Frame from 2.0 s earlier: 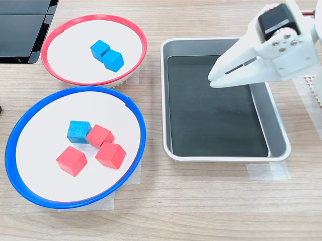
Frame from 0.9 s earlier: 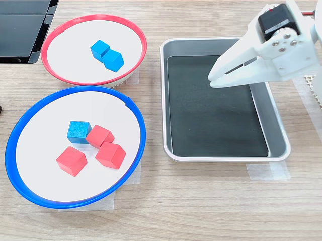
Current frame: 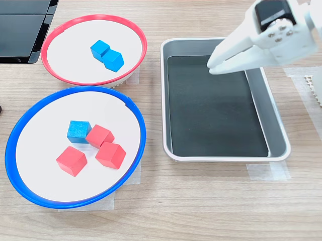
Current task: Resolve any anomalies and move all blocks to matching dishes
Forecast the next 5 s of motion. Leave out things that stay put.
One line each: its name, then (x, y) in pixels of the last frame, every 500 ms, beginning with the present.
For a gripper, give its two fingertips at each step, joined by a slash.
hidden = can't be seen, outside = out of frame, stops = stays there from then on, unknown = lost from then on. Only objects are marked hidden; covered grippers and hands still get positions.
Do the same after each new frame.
blue block: (113, 60) (113, 60) (99, 67) (86, 73) (72, 80) (64, 123) (61, 148) (63, 147) stops
red block: (71, 161) (71, 161) (71, 161) (71, 161) (71, 161) (71, 161) (73, 161) (75, 162) (79, 157) (91, 110) (108, 39)
white gripper: (208, 66)/(210, 72) (118, 39)/(142, 39) (97, 55)/(123, 53) (76, 72)/(104, 68) (54, 88)/(85, 82) (47, 130)/(77, 122) (48, 160)/(76, 148) (61, 172)/(86, 154) (69, 170)/(91, 151) (82, 121)/(103, 106) (99, 46)/(121, 38)

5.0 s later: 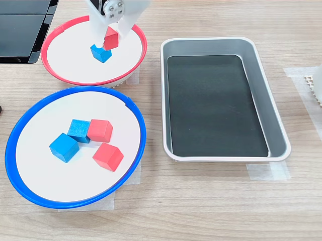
blue block: (64, 148) (64, 148) (64, 148) (64, 148) (64, 148) (86, 155) (86, 155) (85, 154) (82, 153) stops
blue block: (101, 52) (101, 52) (91, 49) (64, 41) (29, 103) (67, 148) (67, 148) (67, 148) (63, 147) stops
red block: (108, 39) (113, 62) (113, 62) (113, 62) (113, 62) hidden hidden hidden hidden (113, 62) (113, 62)
red block: (108, 157) (108, 157) (108, 157) (108, 157) (108, 157) (106, 157) (106, 157) (107, 156) (98, 132) (89, 66) (86, 37)
white gripper: (99, 46)/(121, 38) (93, 58)/(117, 44) (81, 55)/(102, 46) (49, 45)/(78, 42) (11, 106)/(45, 104) (27, 139)/(69, 126) (93, 143)/(125, 120) (98, 171)/(120, 147) (86, 147)/(111, 125) (76, 76)/(103, 66) (73, 41)/(99, 32)

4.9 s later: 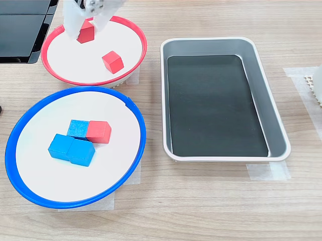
red block: (85, 31) (94, 61) (94, 61) (94, 61) (94, 61) (94, 61) (94, 61) (94, 61) (100, 57) stops
red block: (99, 132) (99, 132) (98, 133) (98, 134) (98, 135) (86, 99) (75, 63) (90, 20) (86, 71) stops
white gripper: (73, 39)/(98, 31) (72, 50)/(104, 36) (82, 83)/(103, 66) (92, 116)/(102, 96) (102, 149)/(101, 126) (80, 110)/(95, 94) (58, 72)/(90, 62) (77, 25)/(102, 18) (76, 29)/(101, 23) (113, 21)/(122, 29) (198, 75)/(199, 83)

